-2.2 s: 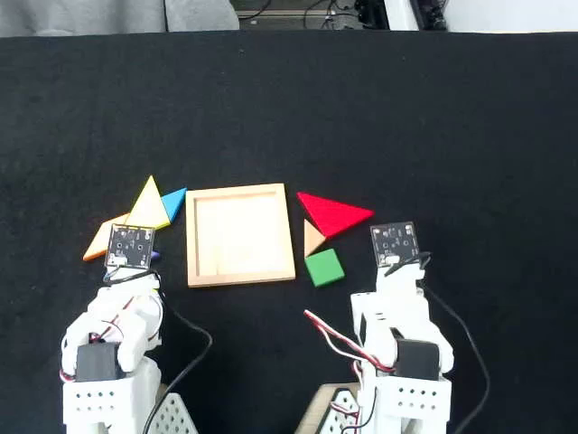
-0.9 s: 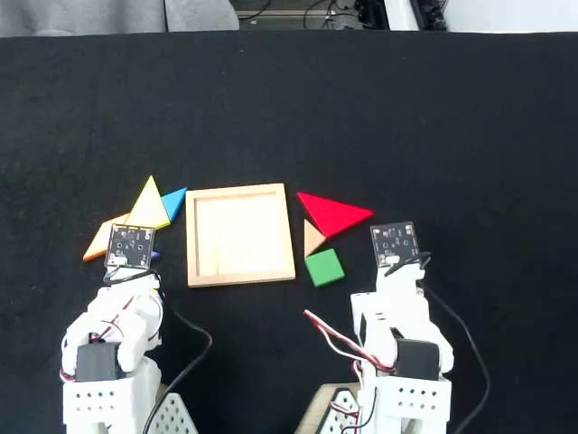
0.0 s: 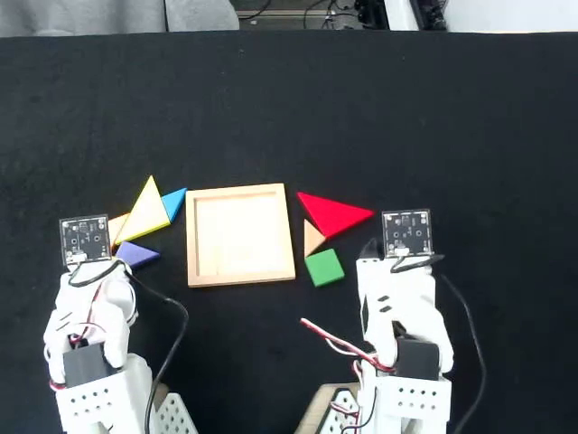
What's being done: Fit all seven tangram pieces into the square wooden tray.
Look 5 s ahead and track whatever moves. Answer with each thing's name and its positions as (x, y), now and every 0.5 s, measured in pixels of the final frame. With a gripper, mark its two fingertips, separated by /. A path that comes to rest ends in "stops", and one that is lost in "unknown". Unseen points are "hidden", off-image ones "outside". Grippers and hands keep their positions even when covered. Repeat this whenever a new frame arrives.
small blue triangle: (172, 203) (172, 203) (172, 203) (172, 203) (172, 203) (172, 203) (172, 203) (172, 203) (174, 193) (175, 182) (175, 182)
left gripper: (94, 241)/(102, 241) (105, 230)/(114, 231) (118, 218)/(128, 220) (120, 207)/(134, 210) (119, 193)/(143, 202) (129, 192)/(165, 209) (131, 198)/(173, 217) (133, 195)/(170, 211) (134, 190)/(171, 205) (132, 189)/(172, 207) (125, 200)/(169, 227)
right gripper: (375, 238)/(397, 238) (374, 241)/(395, 239) (373, 245)/(392, 241) (371, 248)/(390, 242) stops

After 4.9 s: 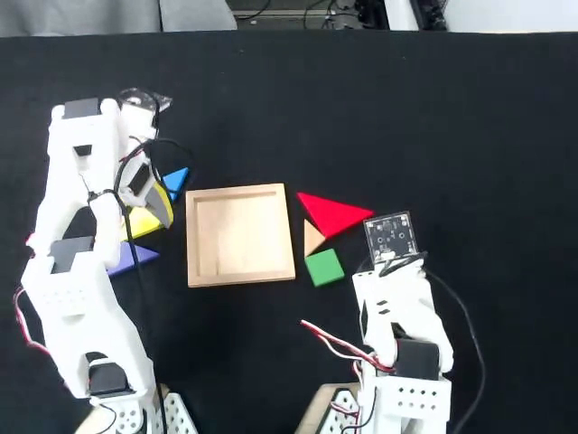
large yellow triangle: (144, 214) (144, 214) (144, 214) (144, 213) (143, 211) (130, 202) (178, 216) (209, 239) (210, 245) stops
left gripper: (125, 201)/(168, 228) (127, 198)/(173, 223) (128, 199)/(173, 225) (128, 201)/(172, 226) (128, 201)/(170, 224) (114, 191)/(166, 202) (161, 210)/(210, 214) (191, 235)/(240, 237) (192, 241)/(241, 243) (191, 239)/(243, 240) (203, 244)/(249, 248)

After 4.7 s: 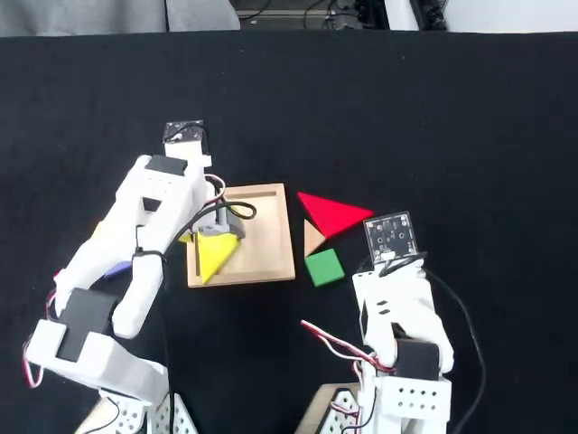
large yellow triangle: (212, 245) (209, 248) (207, 239) (207, 234) stops
left gripper: (189, 239)/(244, 238) (213, 248)/(253, 255) (212, 257)/(234, 261) (207, 239)/(219, 241) (133, 209)/(154, 213) (83, 217)/(104, 219) (85, 238)/(99, 237) (102, 245)/(114, 244) (108, 244)/(120, 244) stops
right gripper: (370, 252)/(389, 242) (370, 252)/(389, 242) (370, 252)/(389, 242) (370, 252)/(389, 242) (370, 252)/(389, 242) (365, 258)/(385, 246) (365, 264)/(388, 250) (373, 245)/(399, 230) (350, 228)/(376, 208) (338, 230)/(363, 204) (331, 235)/(358, 204)

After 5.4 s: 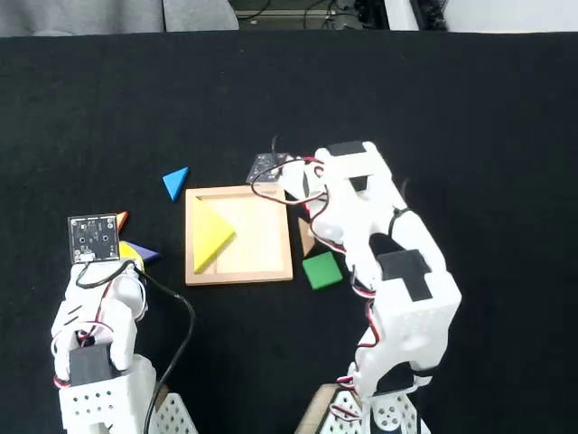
large red triangle: (336, 214) hidden hidden (359, 233) (359, 233) (359, 233) (359, 233) (359, 233) (353, 237) (309, 243) (264, 248)
right gripper: (325, 239)/(354, 204) (325, 232)/(354, 202) (322, 226)/(354, 202) (328, 222)/(359, 204) (337, 231)/(363, 209) (345, 249)/(364, 217) (352, 267)/(365, 225) (351, 265)/(364, 224) (355, 259)/(362, 221) (313, 263)/(321, 229) (271, 268)/(280, 237)

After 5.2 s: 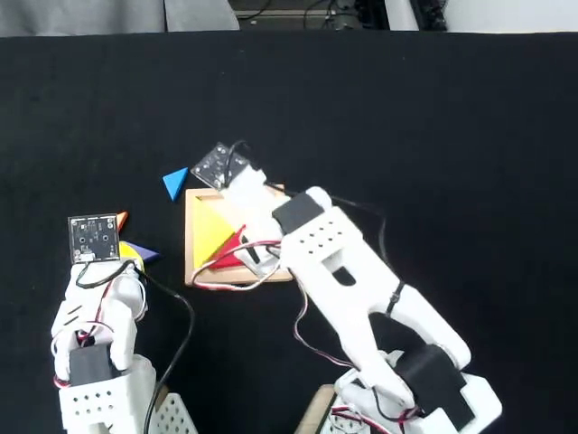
large red triangle: (247, 250) (242, 253) (237, 256) (241, 247) (245, 238) (256, 226) (256, 226) (255, 230) stops
right gripper: (255, 269)/(264, 241) (252, 272)/(260, 242) (249, 274)/(256, 244) (245, 255)/(258, 232) (241, 235)/(260, 221) (247, 223)/(263, 203) (222, 221)/(238, 203) (208, 213)/(226, 197) (258, 224)/(265, 204) (267, 250)/(266, 219) (265, 257)/(258, 217)

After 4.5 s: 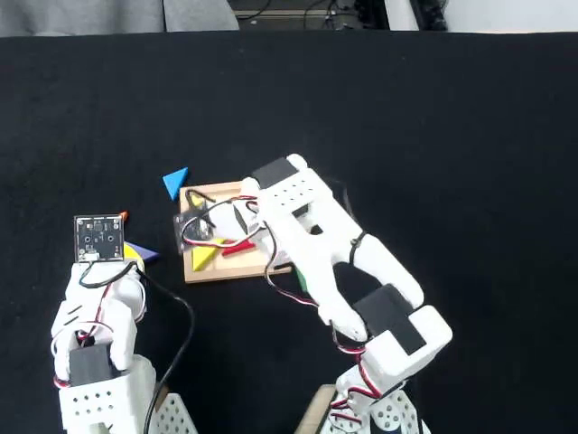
large yellow triangle: (206, 231) (206, 231) (208, 232) (214, 235) (220, 239) stops
large red triangle: (255, 231) (252, 231) (252, 229) (256, 224) (260, 219) hidden (309, 262) stops
square wooden tray: (234, 231) (234, 231) (236, 232) (242, 235) (247, 239) stops
left gripper: (111, 244)/(123, 243) (111, 244)/(123, 243) (109, 244)/(120, 243) (103, 245)/(114, 243) (97, 245)/(108, 243) stops
right gripper: (267, 250)/(266, 219) (265, 257)/(258, 217) (262, 258)/(253, 214) (261, 251)/(255, 208) (259, 245)/(256, 203) (254, 250)/(250, 211) (285, 281)/(280, 244) (305, 265)/(312, 233) (305, 262)/(323, 241) (299, 262)/(329, 255) (295, 263)/(326, 259)

